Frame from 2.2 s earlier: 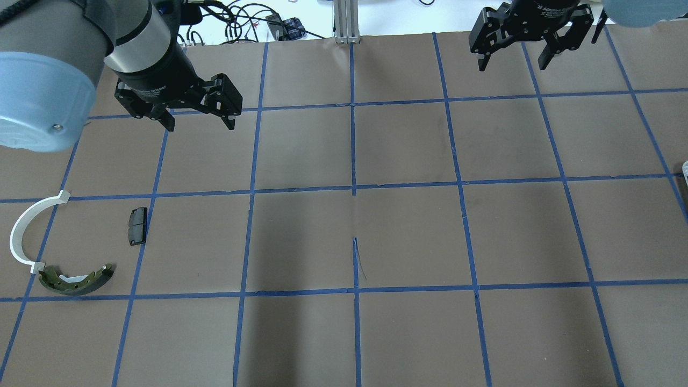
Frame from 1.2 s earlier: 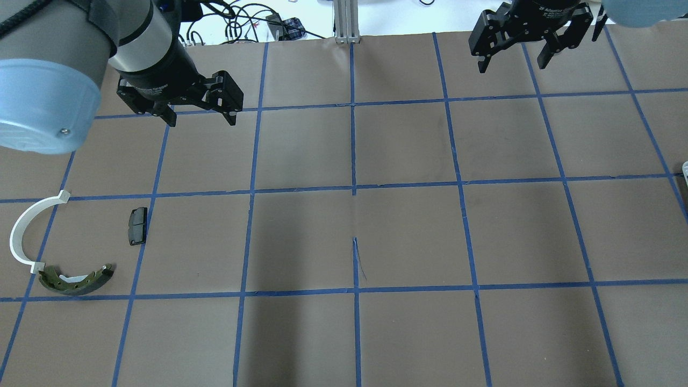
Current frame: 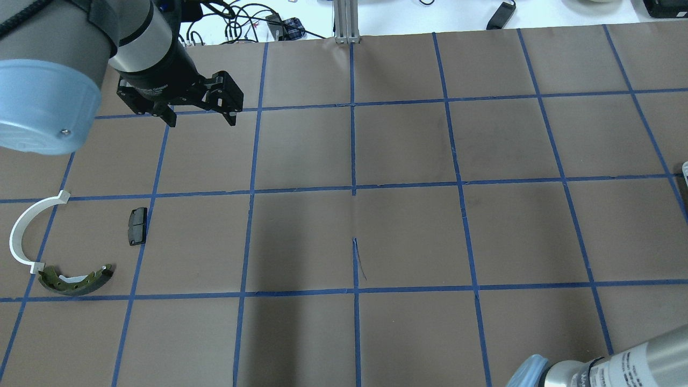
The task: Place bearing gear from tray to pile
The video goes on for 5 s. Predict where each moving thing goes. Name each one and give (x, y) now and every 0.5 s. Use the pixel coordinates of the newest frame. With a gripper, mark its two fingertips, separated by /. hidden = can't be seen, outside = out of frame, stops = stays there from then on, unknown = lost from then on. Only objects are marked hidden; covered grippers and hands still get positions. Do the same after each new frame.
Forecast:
small black bearing gear: hidden hidden hidden hidden hidden hidden hidden hidden (593, 137) (467, 155) (373, 188)
robot's left gripper: (178, 122)/(232, 121) (178, 123)/(233, 121) (178, 123)/(233, 121) (178, 123)/(233, 121) (179, 123)/(233, 121) (179, 123)/(233, 121) (179, 124)/(233, 122) (180, 124)/(234, 121) (181, 123)/(235, 121) (182, 130)/(236, 128) (183, 137)/(236, 136)
robot's right gripper: outside outside outside outside outside outside outside outside (592, 136)/(602, 135) (460, 155)/(471, 156) (370, 188)/(379, 190)

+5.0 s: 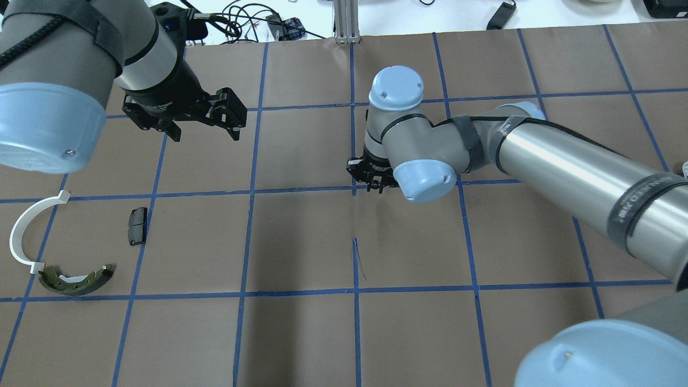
small black bearing gear: (375, 187) (354, 194) (354, 193) (354, 193) (354, 193) hidden hidden hidden (354, 193) stops
robot's left gripper: (183, 137)/(236, 135) (183, 134)/(236, 133) (184, 134)/(238, 133) (204, 142)/(256, 137) (278, 161)/(324, 155) (340, 184)/(380, 178) (348, 194)/(386, 190) (341, 196)/(378, 194) (334, 195)/(369, 192) (337, 195)/(367, 191) (348, 194)/(358, 193)
robot's right gripper: (374, 186)/(384, 188) (350, 193)/(361, 195) (371, 150)/(408, 155) (516, 114)/(561, 116) (661, 132)/outside outside outside outside outside outside outside

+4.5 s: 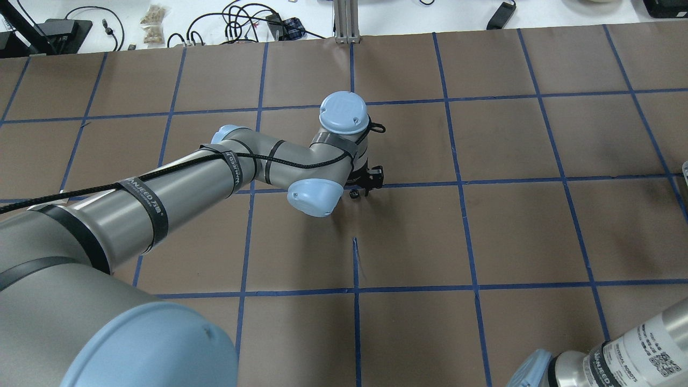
small black bearing gear: (354, 193) (352, 191) (306, 178) (232, 158) (147, 162) (85, 181) (85, 207) (93, 223) stops
small black bearing gear: hidden hidden hidden hidden hidden hidden (606, 152) (486, 153) (390, 171) (348, 193) (348, 189)
robot's left gripper: (338, 195)/(367, 192) (348, 194)/(358, 193) (323, 176)/(333, 175) (236, 155)/(246, 155) (136, 154)/(146, 156) (76, 180)/(84, 182) (81, 206)/(89, 207) (72, 207)/(96, 211) (73, 175)/(108, 183) (100, 162)/(136, 169) (129, 157)/(166, 162)
robot's right gripper: outside outside outside outside outside outside (617, 153)/(621, 147) (485, 154)/(492, 150) (374, 174)/(382, 172) (345, 197)/(353, 195) (351, 158)/(382, 151)

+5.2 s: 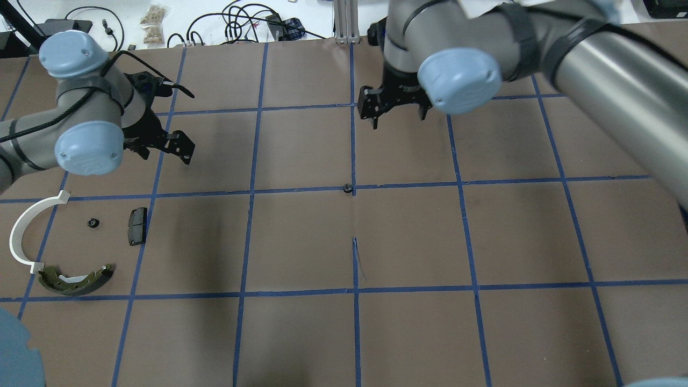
small black bearing gear: (347, 188) (347, 188) (347, 188) (347, 188) (347, 188) (349, 189) (342, 182) (298, 167) (207, 155) (141, 169) (113, 202)
robot's left gripper: (154, 156)/(192, 160) (239, 161)/(278, 159) (304, 183)/(342, 178) (324, 190)/(361, 186) (331, 187)/(367, 182) (340, 186)/(362, 184) (345, 183)/(354, 182) (300, 161)/(310, 160) (204, 150)/(214, 150) (136, 168)/(145, 169) (106, 203)/(114, 204)
robot's right gripper: (380, 122)/(424, 114) (476, 110)/(529, 107) (486, 132)/(543, 132) (488, 127)/(545, 128) (487, 128)/(545, 128) (488, 126)/(546, 127) (491, 135)/(550, 136) stops

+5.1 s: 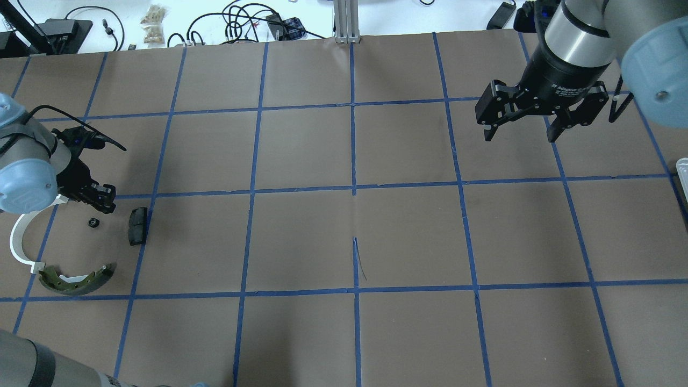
robot's left gripper: (106, 207)/(114, 208) (110, 215)/(119, 216) (109, 214)/(117, 216) (104, 216)/(112, 217) (103, 214)/(112, 216) (80, 197)/(114, 202) (103, 168)/(144, 170) (148, 129)/(199, 128) (141, 118)/(198, 116) (142, 119)/(198, 118) (135, 111)/(193, 113)

